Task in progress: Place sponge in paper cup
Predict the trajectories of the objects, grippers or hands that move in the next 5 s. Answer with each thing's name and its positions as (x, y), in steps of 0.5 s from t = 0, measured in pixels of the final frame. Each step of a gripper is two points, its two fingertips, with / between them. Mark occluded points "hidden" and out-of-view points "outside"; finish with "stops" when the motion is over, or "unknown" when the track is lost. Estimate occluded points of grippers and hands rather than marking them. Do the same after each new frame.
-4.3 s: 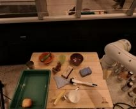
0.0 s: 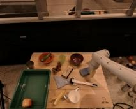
blue sponge: (86, 72) (86, 72) (85, 72) (85, 72) (85, 73) (85, 74) (85, 75) (85, 76) (85, 76) (85, 77) (85, 78)
robot's right gripper: (91, 77)/(87, 65) (90, 78)/(85, 66) (89, 77)/(85, 69) (87, 74)/(86, 73) (88, 73)/(87, 72) (88, 71)/(88, 70) (89, 71)/(88, 71) (88, 72)/(88, 71) (87, 73)/(87, 72) (86, 74)/(86, 74) (86, 76)/(85, 75)

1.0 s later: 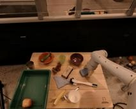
blue sponge: (85, 72) (85, 72) (85, 73) (85, 74) (85, 75) (85, 76) (85, 76) (85, 77) (85, 78) (85, 79) (84, 81)
robot's right gripper: (89, 77)/(85, 69) (87, 74)/(86, 73) (88, 73)/(87, 72) (88, 71)/(88, 70) (89, 71)/(88, 71) (88, 72)/(88, 71) (87, 73)/(87, 72) (86, 74)/(86, 74) (86, 76)/(85, 75) (85, 77)/(85, 77) (85, 79)/(84, 79)

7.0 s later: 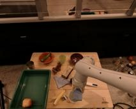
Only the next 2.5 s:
blue sponge: (78, 94) (76, 95) (76, 96) (74, 98) stops
robot's right gripper: (76, 93)/(75, 93) (75, 93)/(74, 93) (77, 95)/(71, 94) (82, 97)/(66, 95) (82, 97)/(65, 95) (82, 96)/(65, 94)

